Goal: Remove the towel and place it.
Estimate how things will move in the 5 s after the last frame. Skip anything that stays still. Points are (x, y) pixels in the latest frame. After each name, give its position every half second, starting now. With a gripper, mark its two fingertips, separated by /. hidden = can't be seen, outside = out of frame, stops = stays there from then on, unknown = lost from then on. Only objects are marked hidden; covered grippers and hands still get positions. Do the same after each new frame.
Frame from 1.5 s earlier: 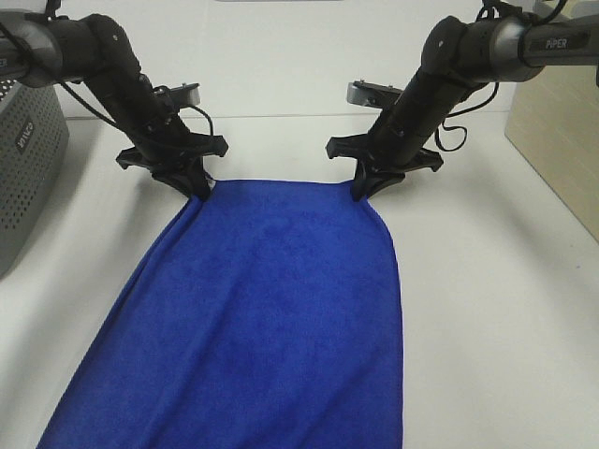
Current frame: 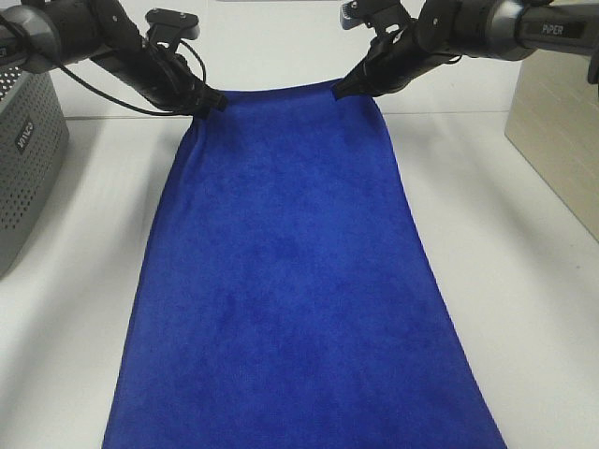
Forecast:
left gripper: (222, 109)/(226, 103) (227, 103)/(231, 96) (233, 112)/(238, 105) (234, 116)/(240, 108) (231, 115)/(237, 105) (224, 107)/(234, 96) (210, 85)/(227, 83) (88, 53)/(158, 61) outside outside outside
right gripper: (333, 91)/(337, 97) (342, 78)/(346, 85) (345, 85)/(349, 93) (343, 98)/(347, 106) (343, 113)/(354, 122) (349, 121)/(366, 128) (367, 110)/(397, 106) (395, 42)/(467, 43) outside outside outside

